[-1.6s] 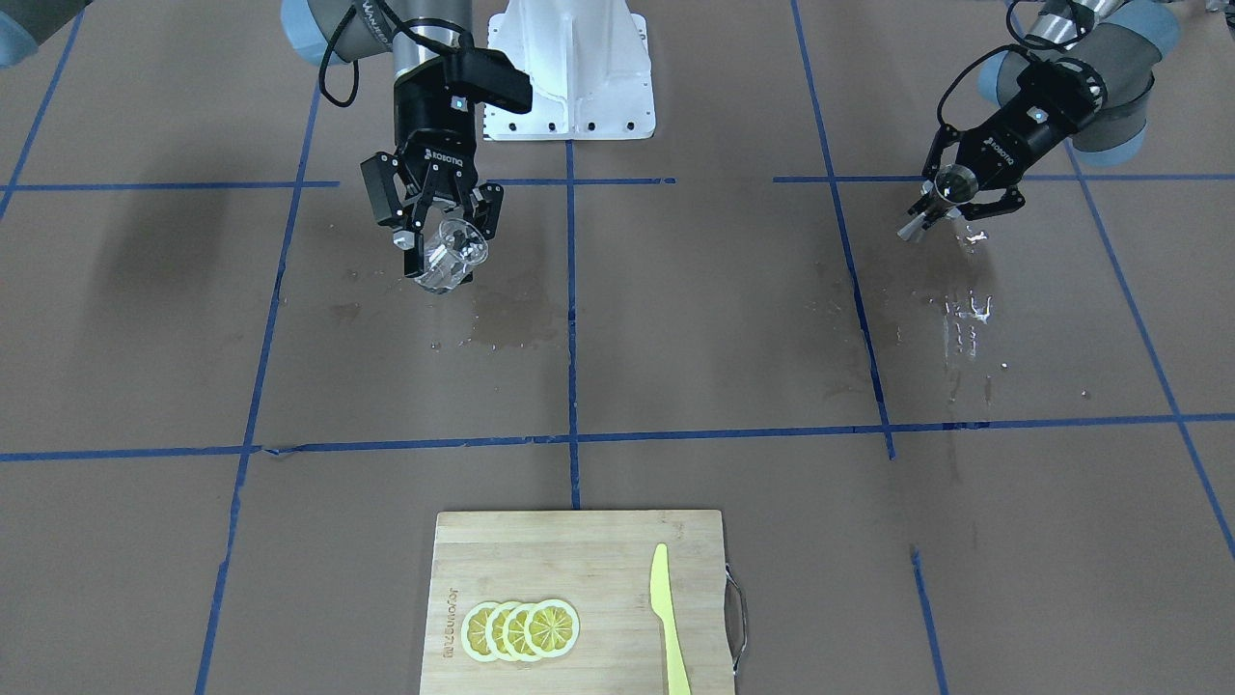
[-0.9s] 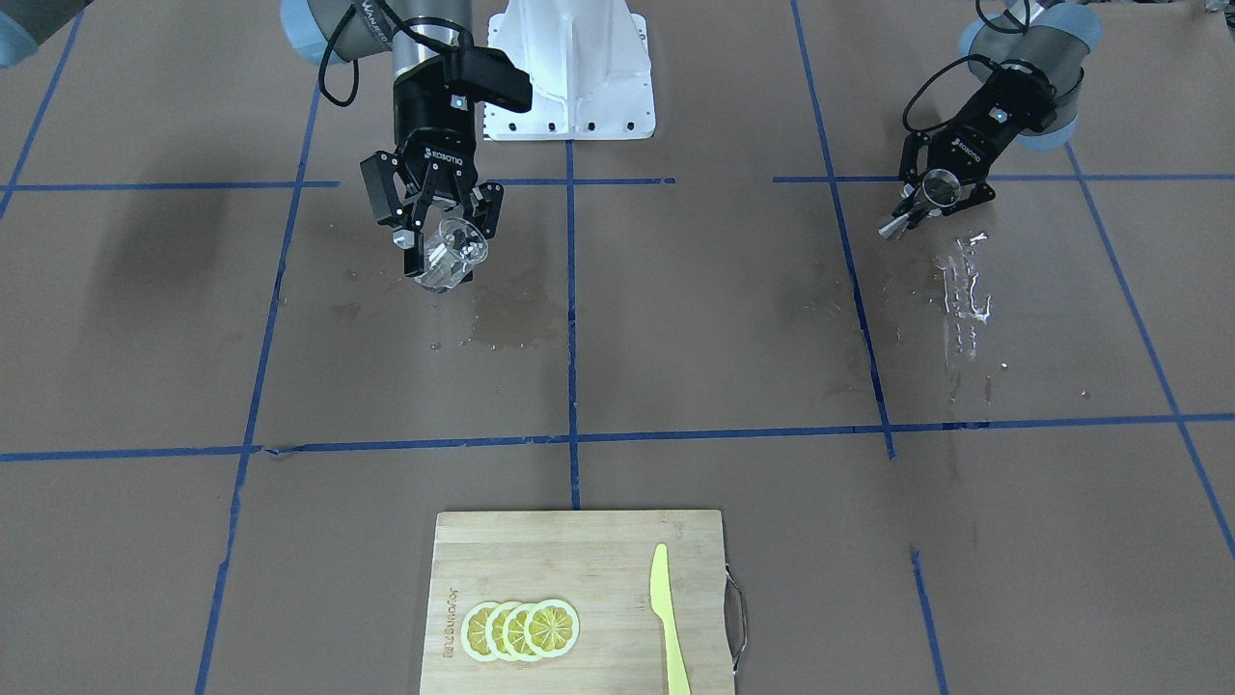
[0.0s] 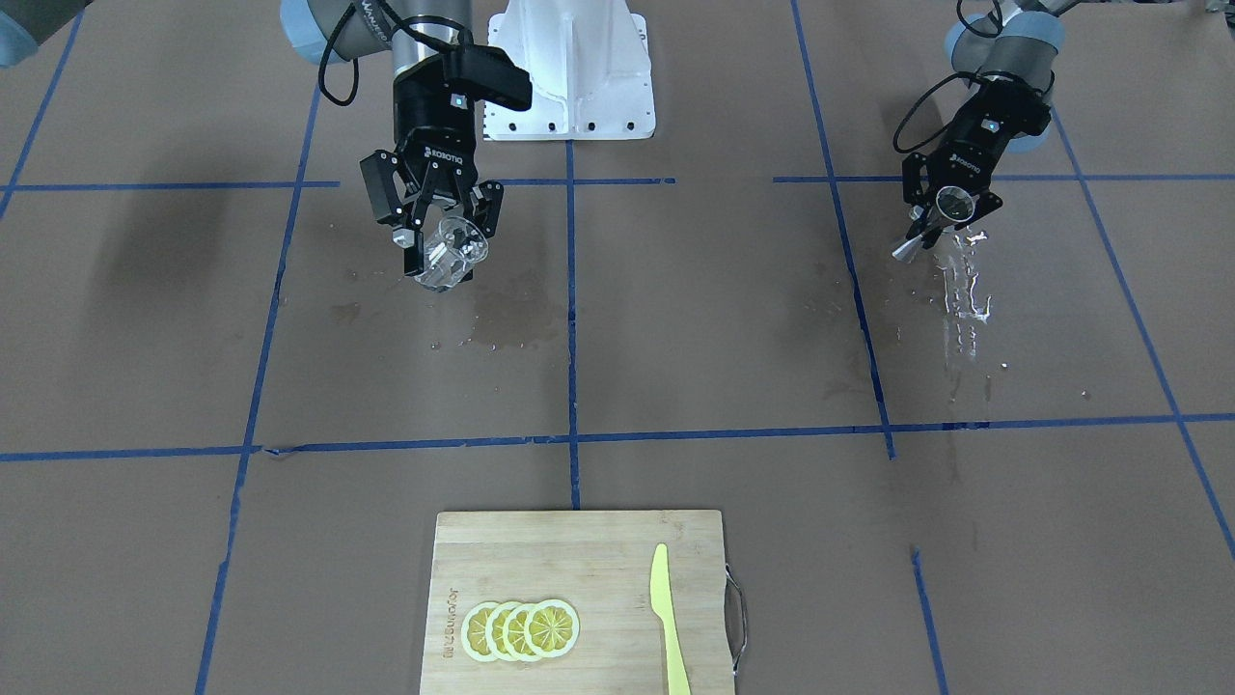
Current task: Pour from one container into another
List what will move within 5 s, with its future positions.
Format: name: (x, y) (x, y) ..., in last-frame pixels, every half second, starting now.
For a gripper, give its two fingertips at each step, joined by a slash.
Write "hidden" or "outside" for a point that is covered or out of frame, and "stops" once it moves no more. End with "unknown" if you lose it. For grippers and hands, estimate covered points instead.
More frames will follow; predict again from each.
steel jigger: (938, 220) (925, 227) (913, 233) (905, 241) (906, 249) (907, 257) stops
robot's left gripper: (925, 247)/(911, 240) (907, 256)/(893, 249) (899, 260)/(885, 254) (897, 266)/(884, 259) (906, 277)/(892, 270) (901, 283)/(887, 277) stops

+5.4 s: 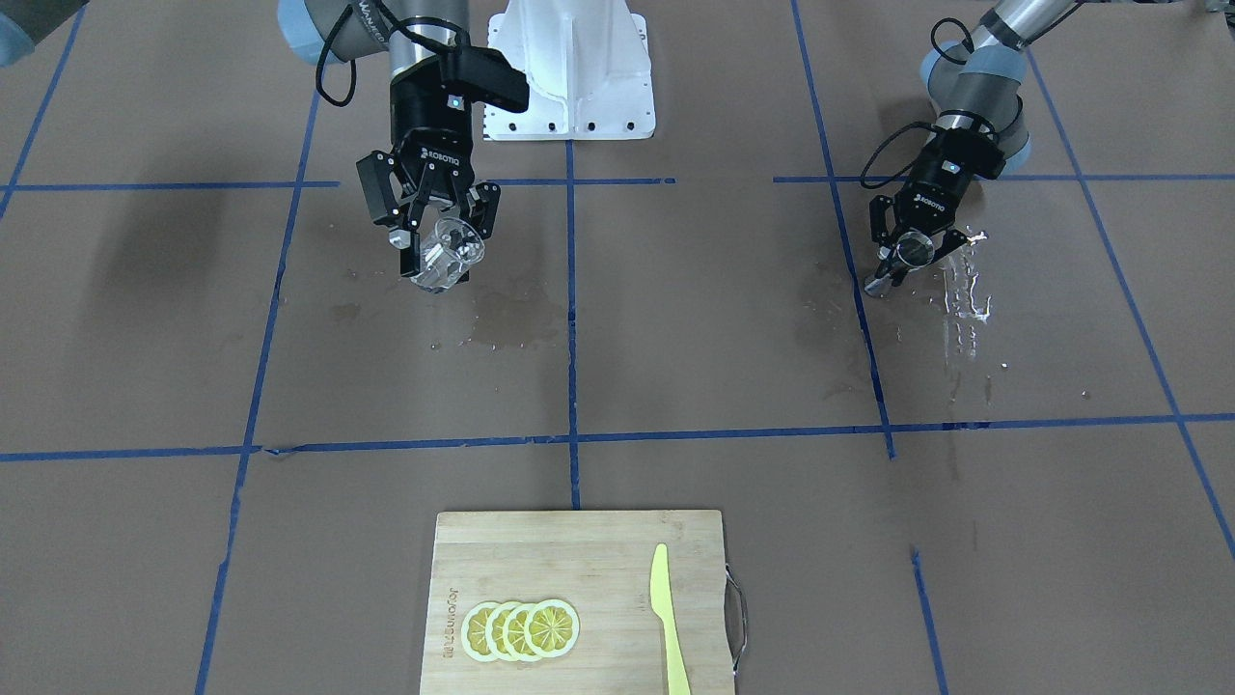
robot's left gripper: (893, 286)/(880, 280) (893, 286)/(879, 279) (891, 285)/(877, 278) (894, 286)/(876, 278) (897, 288)/(875, 277) (901, 287)/(871, 272) (917, 285)/(860, 256) (933, 275)/(873, 245) (944, 258)/(881, 224) (975, 271)/(909, 233) (1068, 337)/(990, 303)

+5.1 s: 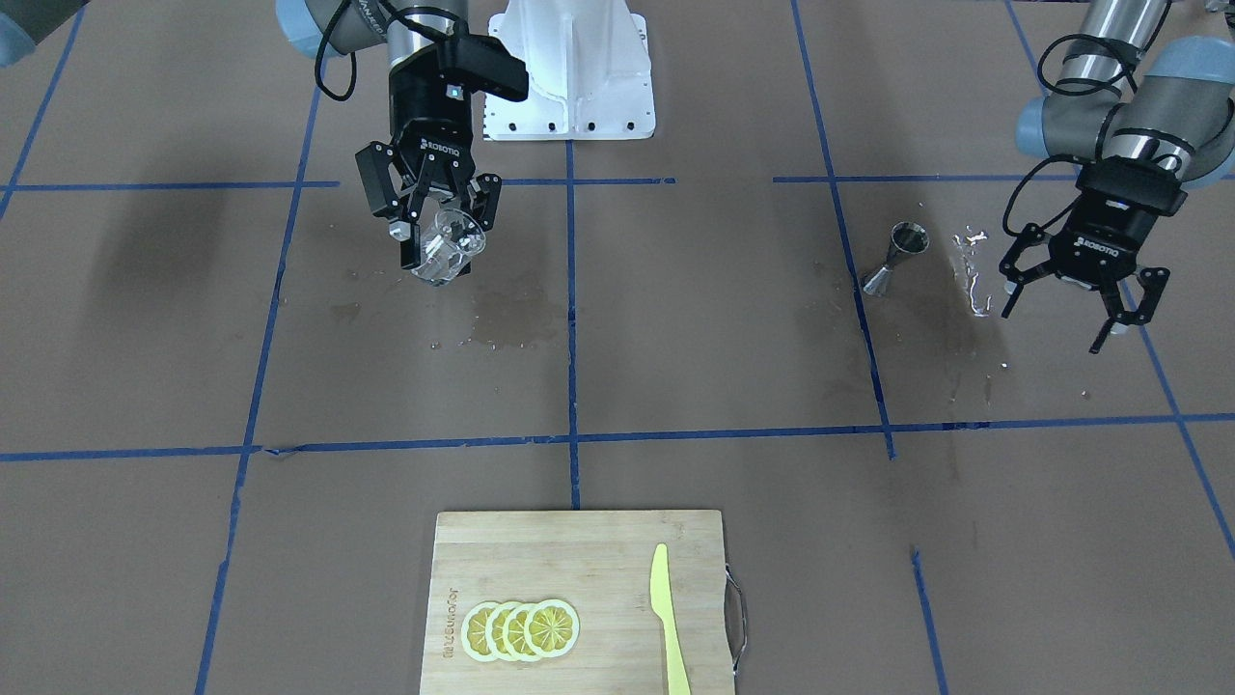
clear glass cup: (446, 245) (446, 245) (446, 245) (445, 245) (443, 244) (434, 243) (422, 243) (409, 243) (328, 254) (266, 265) (244, 275)
robot's left gripper: (1086, 351)/(1005, 318) (1202, 386)/(1106, 361) outside outside outside outside/(1208, 244) outside/(1211, 203) outside stops
robot's right gripper: (462, 284)/(418, 280) (462, 284)/(419, 280) (463, 283)/(419, 279) (462, 283)/(418, 279) (463, 282)/(419, 278) (458, 282)/(414, 279) (448, 281)/(403, 281) (431, 279)/(383, 281) (354, 285)/(304, 290) (302, 297)/(257, 304) (269, 305)/(228, 310)

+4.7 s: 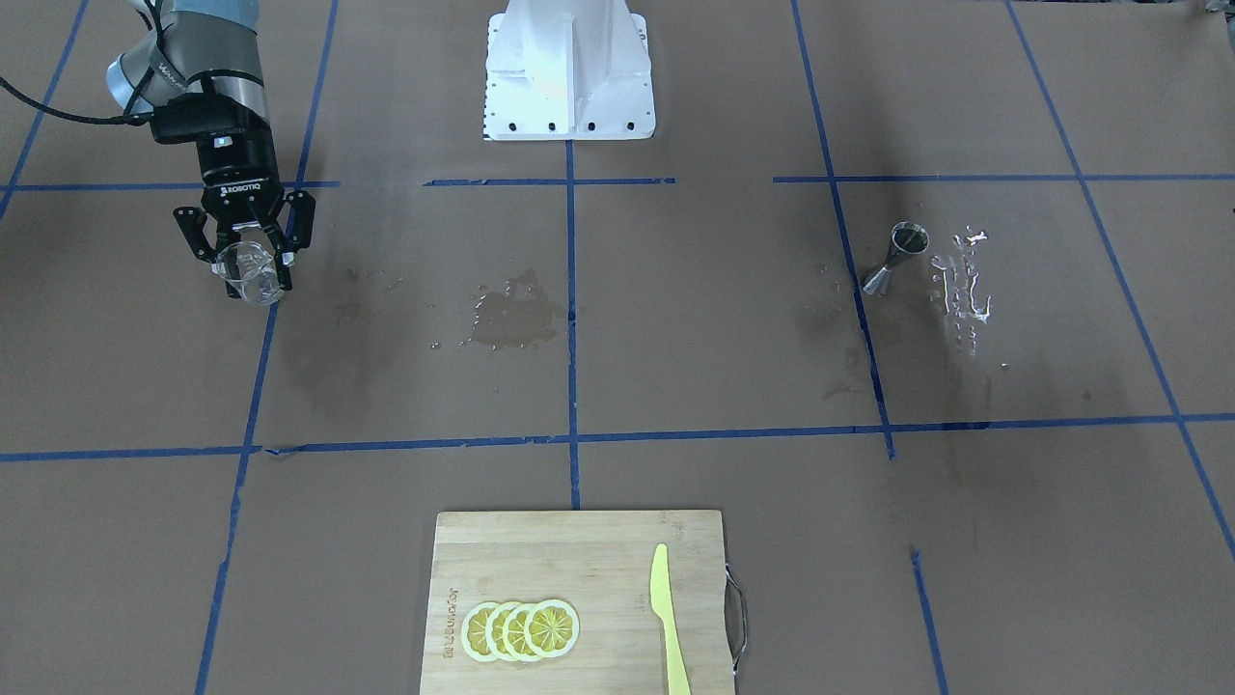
clear glass cup: (251, 268) (240, 279) (238, 286) (242, 289) (246, 292) (252, 294) stops
robot's right gripper: (286, 298)/(242, 305) (268, 306)/(228, 311) (265, 310)/(227, 313) (268, 311)/(230, 314) (271, 311)/(233, 314) (287, 303)/(229, 309) (293, 298)/(224, 305) (295, 276)/(222, 287) (286, 271)/(208, 285) (179, 326)/(93, 347) outside

